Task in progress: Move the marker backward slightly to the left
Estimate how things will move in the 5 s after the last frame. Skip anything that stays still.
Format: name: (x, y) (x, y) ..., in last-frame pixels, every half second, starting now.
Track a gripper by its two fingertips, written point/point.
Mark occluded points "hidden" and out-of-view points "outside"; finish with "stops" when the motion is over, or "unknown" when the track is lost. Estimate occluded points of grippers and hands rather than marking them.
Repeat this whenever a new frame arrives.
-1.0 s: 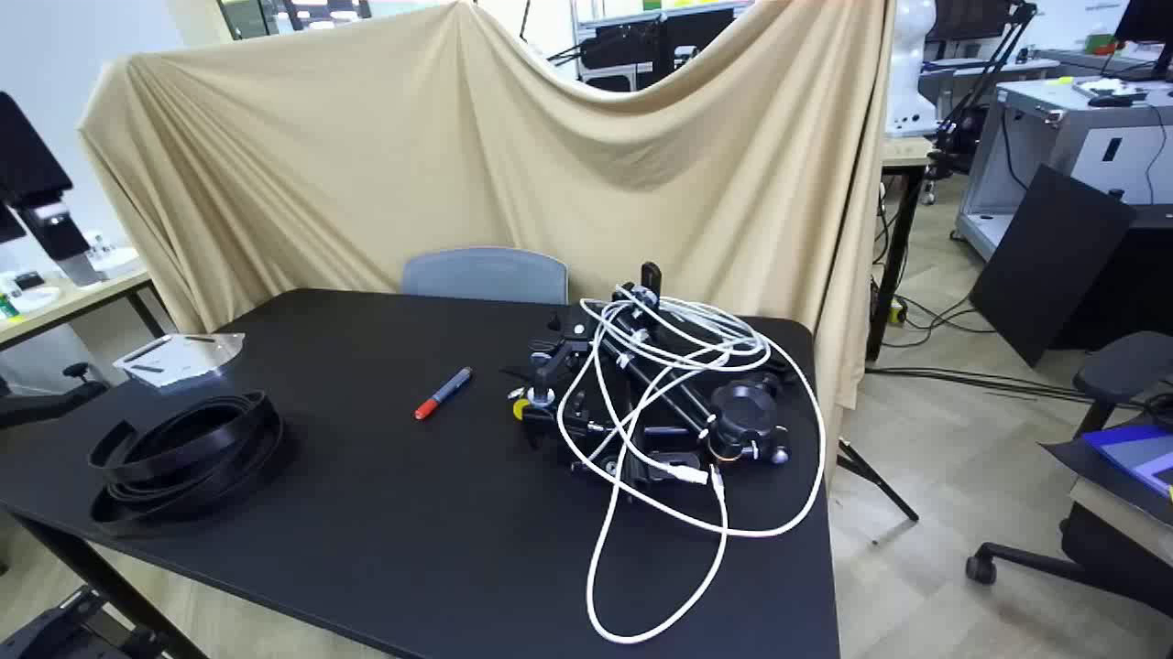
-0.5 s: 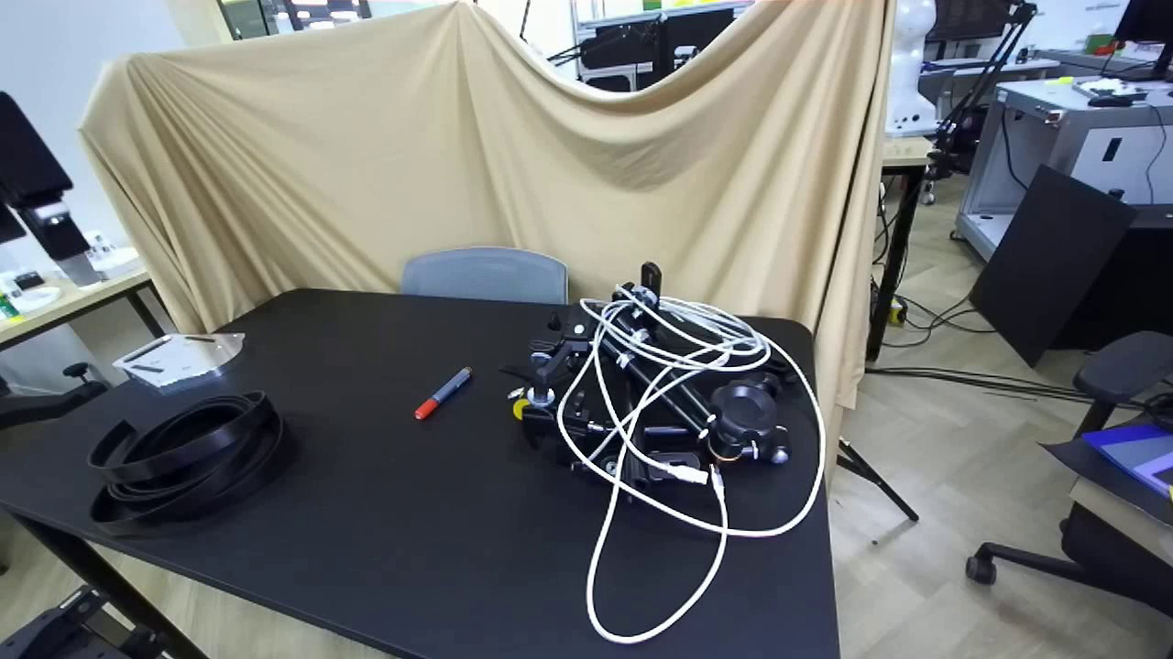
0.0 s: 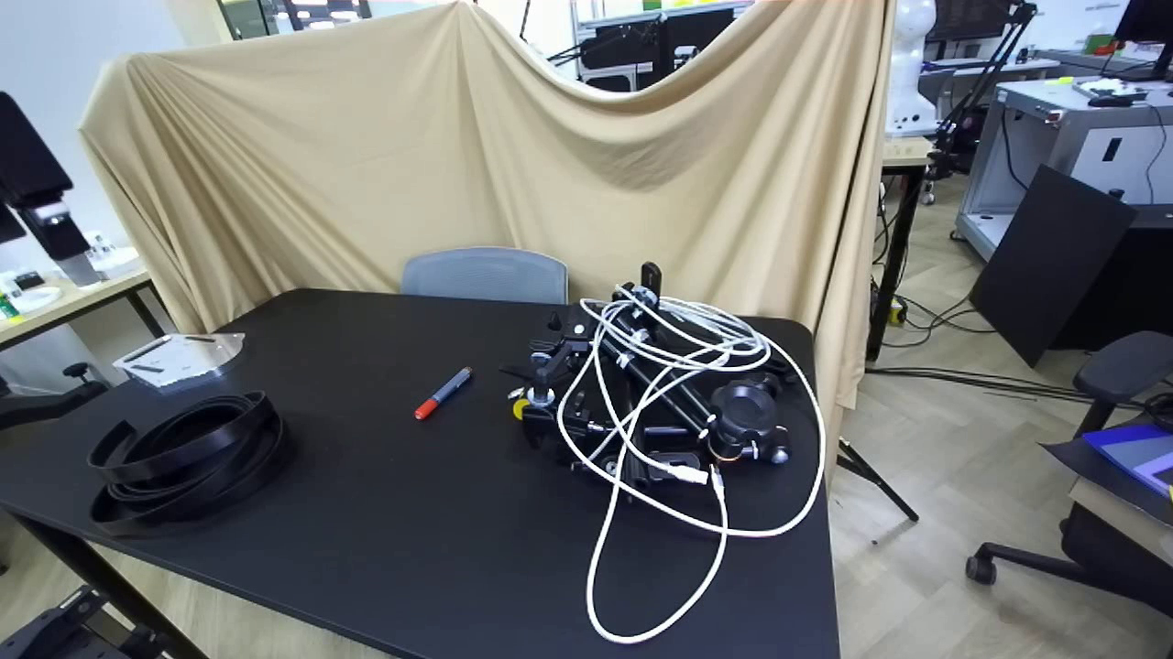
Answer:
gripper: (73, 251)/(13, 237) (165, 267)/(112, 257) (315, 311)/(265, 301) (359, 325)/(312, 312) (385, 344)/(341, 325) (439, 370)/(399, 351) (453, 381)/(414, 365) (453, 386)/(415, 372) (451, 394)/(421, 384) (446, 396)/(435, 393) (446, 392)/(437, 389)

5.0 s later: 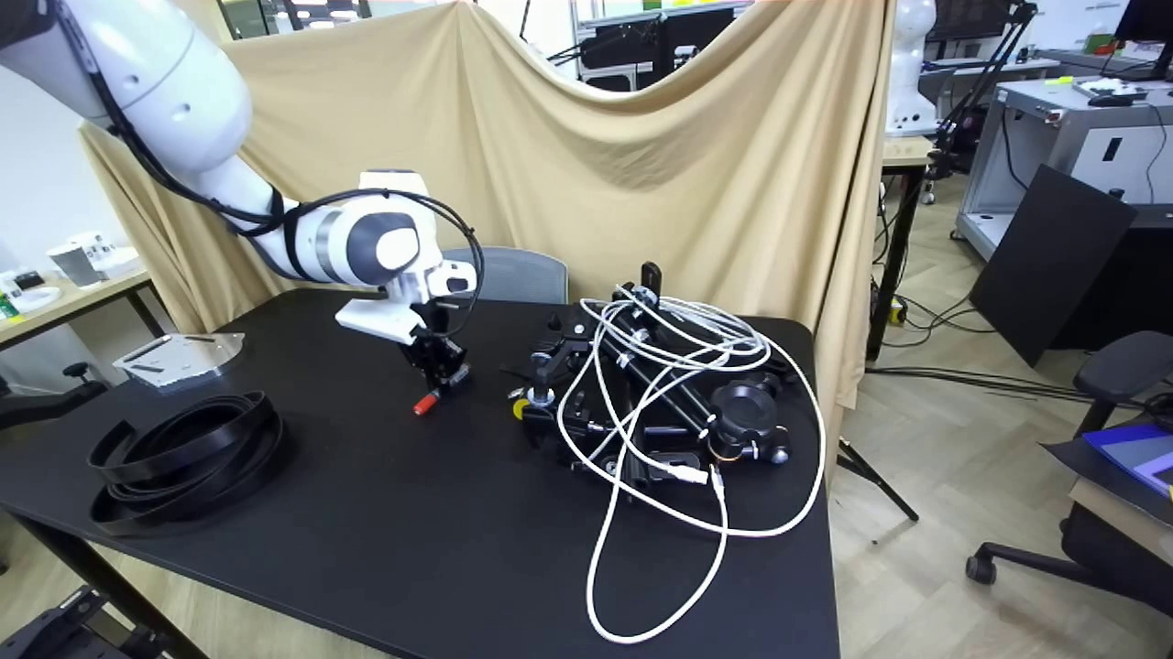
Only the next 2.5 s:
gray marker with red cap: (442, 388) (410, 385) (379, 383) (353, 386) (352, 409) (350, 428)
gripper: (446, 392)/(437, 389) (417, 361)/(408, 359) (378, 361)/(368, 359) (356, 390)/(347, 388) (352, 423)/(343, 421) (362, 428)/(340, 422)

